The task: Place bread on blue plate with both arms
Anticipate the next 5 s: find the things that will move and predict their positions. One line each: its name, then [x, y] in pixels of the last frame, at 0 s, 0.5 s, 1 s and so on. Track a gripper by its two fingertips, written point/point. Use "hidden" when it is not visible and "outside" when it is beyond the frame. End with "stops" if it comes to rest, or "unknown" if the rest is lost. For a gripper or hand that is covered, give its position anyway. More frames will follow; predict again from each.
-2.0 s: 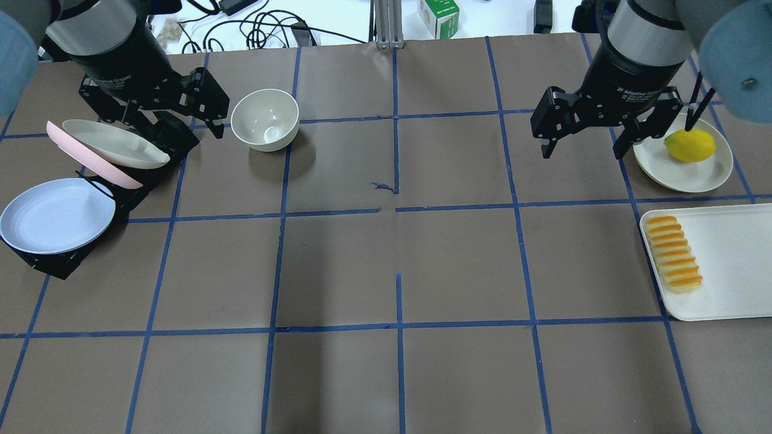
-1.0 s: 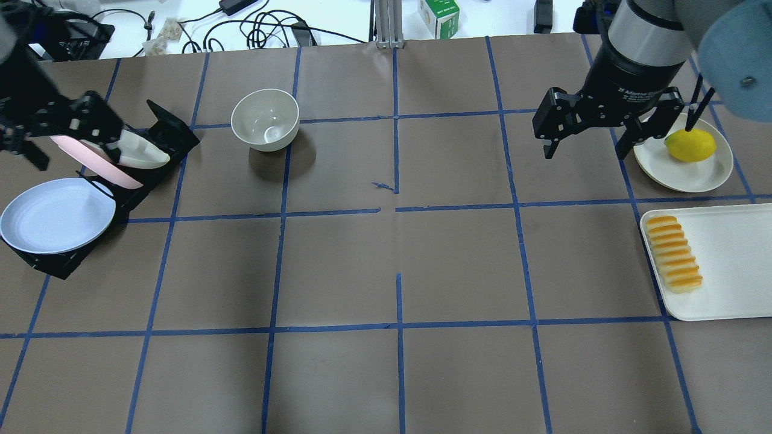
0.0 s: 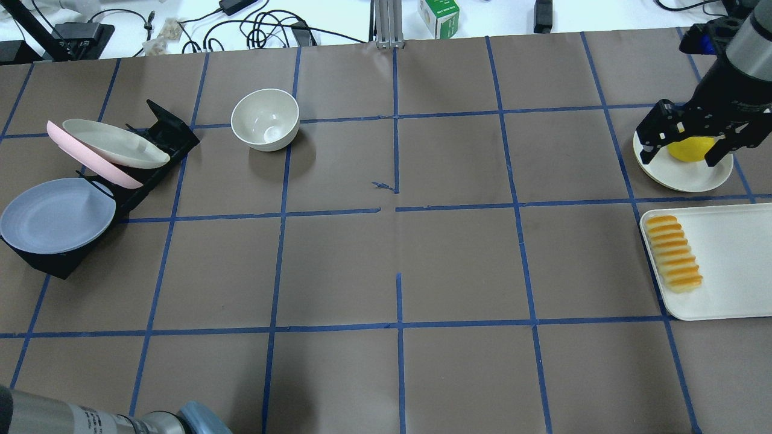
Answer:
blue plate: [57, 216] [56, 216] [55, 217] [54, 217] [47, 221] [39, 225] [46, 228] [144, 217] [245, 209] [354, 214] [390, 231]
ridged yellow bread: [674, 253] [674, 253] [674, 253] [674, 253] [675, 254] [675, 255] [676, 255] [683, 253] [692, 243] [703, 199] [598, 170]
robot's left gripper: outside outside/[12, 224] outside/[23, 228] [0, 247]/[11, 242] [1, 240]/[1, 240] outside outside [64, 239]/[64, 239] [237, 210]/[237, 210] [317, 231]/[317, 231] [346, 246]/[346, 246]
robot's right gripper: [649, 163]/[709, 164] [671, 185]/[726, 185] [660, 207]/[710, 206] [649, 227]/[696, 226] [649, 236]/[694, 236] [650, 241]/[692, 241] [661, 247]/[683, 247] [674, 245]/[681, 245] [693, 225]/[698, 225] [697, 179]/[702, 179] [591, 156]/[596, 156]

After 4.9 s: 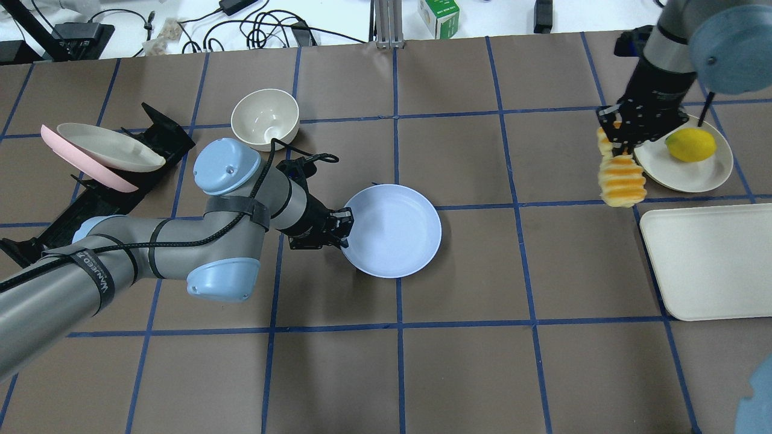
ridged yellow bread: [620, 169] [525, 175] [457, 194] [411, 214] [394, 227] stops
robot's left gripper: [344, 244]/[344, 244] [347, 239]/[347, 239] [289, 184]/[326, 173] [205, 151]/[259, 149] [179, 143]/[237, 146] stops
robot's right gripper: [618, 156]/[623, 156] [521, 156]/[526, 157] [459, 171]/[463, 171] [404, 194]/[408, 195] [392, 211]/[396, 211] [384, 218]/[403, 218] [375, 201]/[420, 201] [449, 151]/[502, 153] [522, 139]/[584, 139] [529, 140]/[592, 140] [530, 142]/[594, 142]

